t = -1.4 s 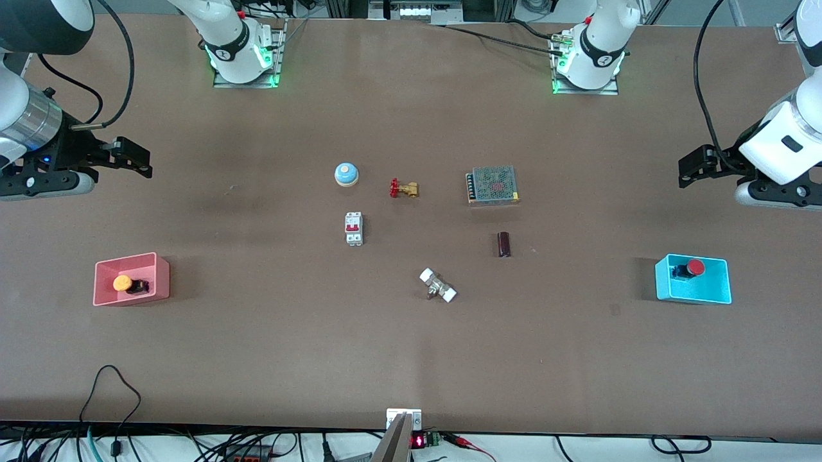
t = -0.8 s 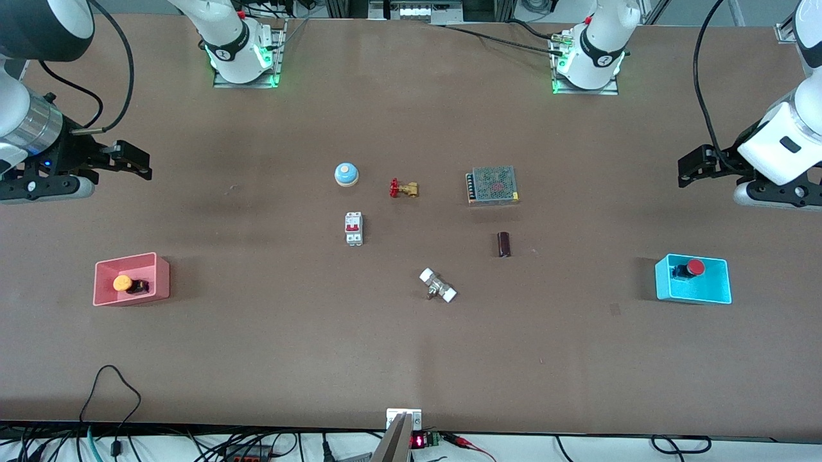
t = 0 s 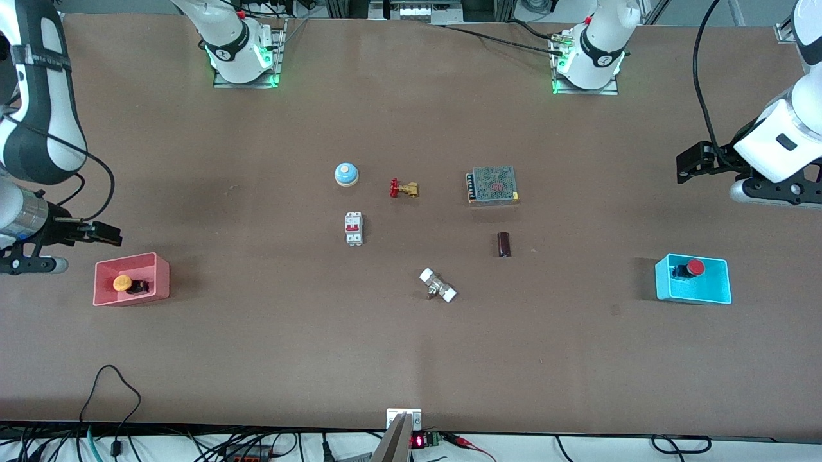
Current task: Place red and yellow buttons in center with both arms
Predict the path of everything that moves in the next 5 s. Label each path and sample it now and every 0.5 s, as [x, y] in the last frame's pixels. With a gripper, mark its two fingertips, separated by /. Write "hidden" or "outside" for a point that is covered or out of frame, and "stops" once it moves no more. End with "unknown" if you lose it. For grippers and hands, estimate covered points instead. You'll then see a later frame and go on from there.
yellow push button: [130, 284] [130, 284] [130, 284] [130, 284] [130, 284] [130, 284] [129, 284] [128, 284] [127, 285] [114, 265] [163, 234]
red push button: [690, 268] [690, 268] [690, 268] [690, 268] [690, 268] [690, 268] [690, 267] [692, 263] [693, 259] [696, 257] [689, 243]
robot's left gripper: [680, 179]/[734, 183] [681, 177]/[735, 181] [682, 175]/[736, 180] [689, 174]/[743, 179] [686, 208]/[734, 215] [682, 255]/[724, 260] [688, 274]/[726, 277] [673, 273]/[701, 277] [679, 265]/[695, 268] [682, 262]/[698, 263] [685, 251]/[702, 253]
robot's right gripper: [75, 243]/[118, 243] [84, 267]/[125, 262] [87, 279]/[128, 271] [92, 284]/[132, 276] [96, 286]/[135, 278] [104, 291]/[142, 283] [107, 291]/[144, 283] [116, 290]/[141, 284] [122, 290]/[138, 286] [110, 272]/[126, 268] [154, 232]/[171, 229]

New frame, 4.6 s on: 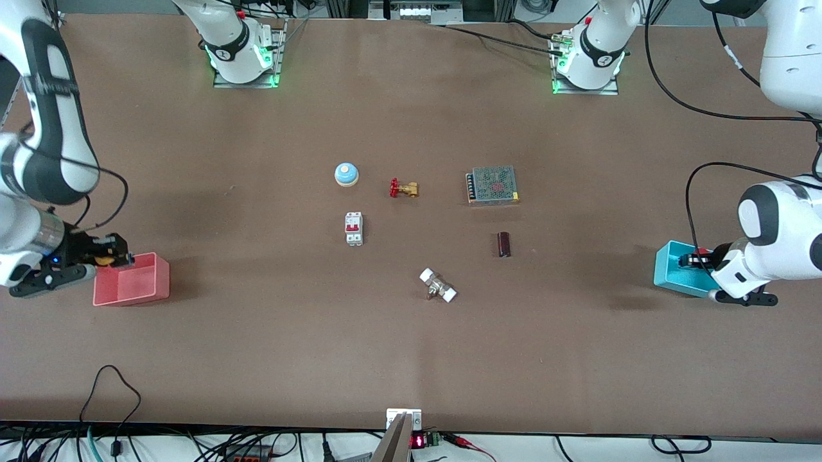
yellow push button: [110, 259] [177, 227] [249, 228] [278, 225] stops
red push button: [696, 257] [687, 239] [582, 222] [564, 215] stops
robot's left gripper: [684, 264]/[700, 265] [668, 245]/[686, 247] [571, 226]/[587, 228] [550, 220]/[568, 222] [566, 221]/[601, 223] [625, 215]/[672, 218] [683, 204]/[737, 207] [668, 174]/[721, 178] stops
robot's right gripper: [108, 262]/[124, 257] [175, 230]/[191, 227] [245, 233]/[259, 231] [271, 229]/[285, 227] [279, 231]/[293, 228] [265, 239]/[293, 234] [185, 238]/[226, 237] [94, 198]/[140, 201] [79, 166]/[129, 165] stops

